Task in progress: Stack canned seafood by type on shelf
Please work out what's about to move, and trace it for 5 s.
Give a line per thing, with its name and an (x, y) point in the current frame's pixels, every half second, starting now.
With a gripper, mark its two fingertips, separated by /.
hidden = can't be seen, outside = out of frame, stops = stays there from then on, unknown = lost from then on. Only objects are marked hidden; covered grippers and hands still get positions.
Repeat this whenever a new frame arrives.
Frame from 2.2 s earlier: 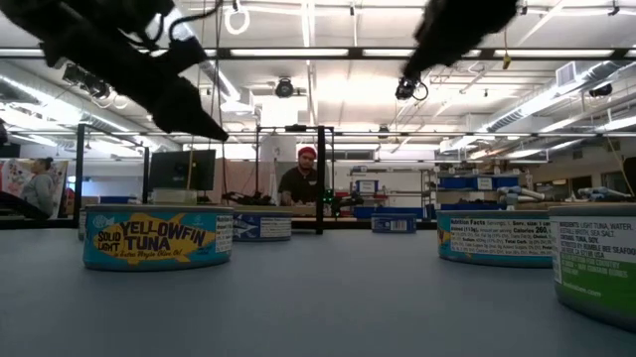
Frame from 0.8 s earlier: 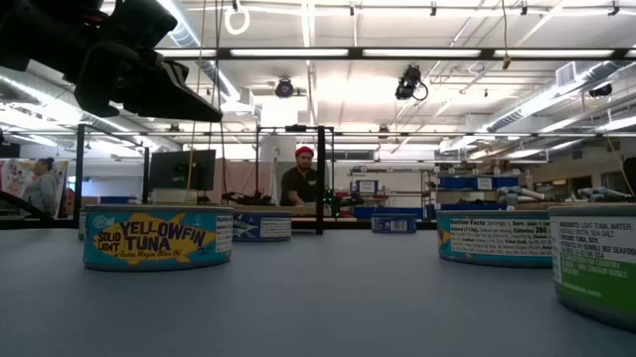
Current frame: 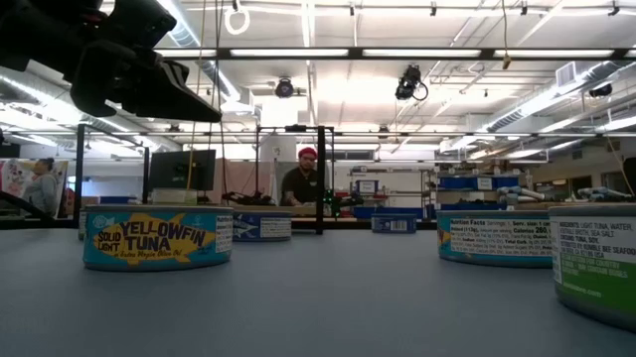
teal yellowfin tuna can: hidden hidden hidden hidden hidden hidden hidden hidden hidden (425, 229) (390, 228)
robot's left gripper: (219, 118)/(219, 118) (219, 118)/(218, 118) (218, 117)/(218, 117) (215, 114)/(214, 114) (215, 113)/(214, 113) (213, 114)/(213, 114) (213, 115)/(213, 115) (214, 109)/(214, 108) (216, 91)/(216, 91) (237, 96)/(236, 96) (282, 93)/(282, 93)
robot's right gripper: outside outside outside outside (540, 209)/(540, 209) (539, 185)/(539, 185) (605, 222)/(605, 222) (478, 210)/(478, 210) (544, 205)/(544, 205) (489, 229)/(489, 229) (422, 210)/(422, 210)

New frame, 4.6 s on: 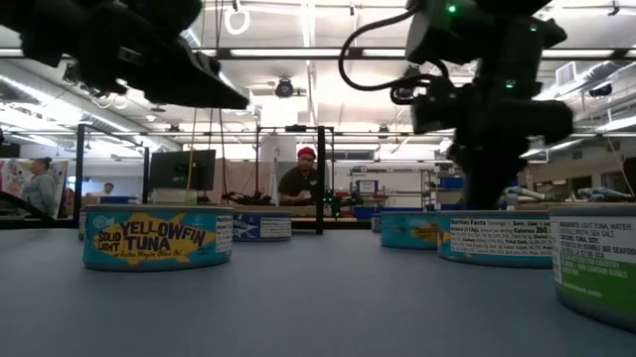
teal yellowfin tuna can: (425, 229) (382, 228) (382, 228) (369, 229) (360, 229) (345, 226) (358, 210) (375, 189) (383, 160) (386, 140) (352, 106)
robot's left gripper: (248, 104)/(248, 104) (286, 84)/(285, 84) (294, 110)/(287, 110) (337, 166)/(328, 176) (339, 214)/(329, 229) (339, 215)/(338, 216) (358, 187)/(358, 187) (382, 155)/(382, 155) (389, 100)/(389, 100) (376, 94)/(375, 93) (305, 20)/(305, 20)
robot's right gripper: (471, 225)/(471, 225) (420, 208)/(420, 208) (432, 212)/(432, 211) (409, 213)/(409, 213) (403, 208)/(403, 208) (404, 186)/(403, 186) (413, 166)/(408, 158) (414, 173)/(405, 145) (402, 155)/(398, 124) (392, 139)/(391, 123) (362, 110)/(362, 95)

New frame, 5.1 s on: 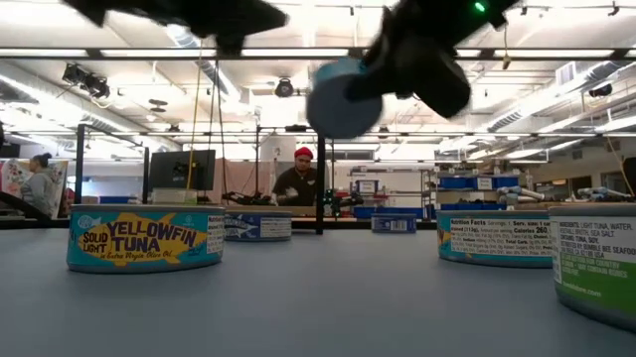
teal yellowfin tuna can: (344, 98) (279, 70) (225, 97) (200, 139) (210, 169) (219, 177) (218, 180) (218, 182) (211, 183) (216, 195) (222, 196)
robot's left gripper: (284, 19)/(283, 19) outside outside outside outside outside outside outside stops
robot's right gripper: (348, 96)/(348, 82) (282, 69)/(283, 55) (224, 90)/(226, 74) (195, 135)/(198, 120) (210, 169)/(214, 156) (217, 181)/(223, 169) (213, 193)/(223, 177) (211, 191)/(221, 180) (204, 196)/(217, 184) (203, 197)/(222, 183) (204, 168)/(221, 157)

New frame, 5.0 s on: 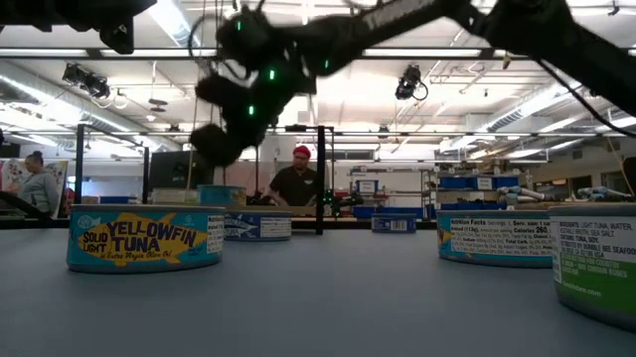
robot's left gripper: (155, 0)/(154, 0) (166, 45)/(166, 45) (170, 60)/(170, 60) (208, 107)/(208, 107) (237, 167)/(237, 167) (235, 192)/(235, 192) (228, 194)/(228, 194) (209, 197)/(209, 197) (216, 199)/(216, 199) (198, 187)/(198, 187) (185, 188)/(185, 188)
robot's right gripper: (204, 168)/(221, 157) (196, 158)/(196, 158) (215, 133)/(215, 133) (312, 98)/(312, 98) (330, 105)/(330, 105) stops

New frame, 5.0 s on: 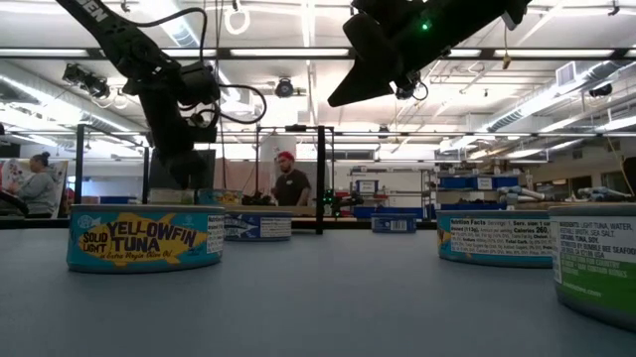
robot's left gripper: (185, 188)/(185, 188) (189, 187)/(189, 187) (203, 186)/(203, 186) (212, 183)/(212, 183) (217, 192)/(217, 192) (226, 184)/(226, 184) (252, 148)/(252, 148) (259, 111)/(259, 111) (253, 100)/(253, 100) (246, 97)/(246, 97) (246, 98)/(246, 98)
robot's right gripper: (330, 104)/(330, 104) (330, 104)/(330, 104) (329, 104)/(330, 104) (329, 104)/(329, 104) (329, 104)/(329, 104) (329, 103)/(329, 103) (326, 103)/(326, 103) (360, 143)/(360, 143) (441, 156)/(441, 156) (394, 178)/(395, 178) (395, 203)/(395, 198)

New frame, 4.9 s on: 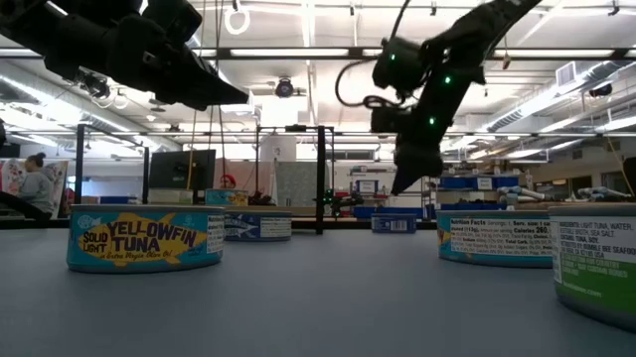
teal yellowfin tuna can: (146, 238) (146, 238) (146, 238) (146, 238) (146, 238) (146, 238) (147, 237) (164, 223) (177, 206) (184, 197) (176, 215)
dark blue seafood can: (394, 223) (394, 223) (398, 223) (397, 224) (391, 224) (369, 215) (358, 210) (350, 207) (349, 208) (358, 229) (359, 229)
robot's left gripper: (246, 98)/(246, 98) (245, 99)/(245, 99) (244, 102)/(244, 102) (245, 101)/(244, 101) (235, 96)/(234, 96) (242, 113)/(235, 115) (294, 135)/(283, 156) (337, 142)/(330, 179) (338, 146)/(329, 184) (326, 143)/(319, 182) (310, 126)/(309, 138)
robot's right gripper: (393, 197)/(394, 193) (397, 223)/(397, 214) (398, 224)/(398, 221) (400, 219)/(400, 219) (388, 213)/(388, 213) (366, 192)/(366, 192) (352, 178)/(352, 179) (344, 168)/(344, 168) (340, 164)/(340, 164) (331, 135)/(331, 135) (337, 129)/(337, 131)

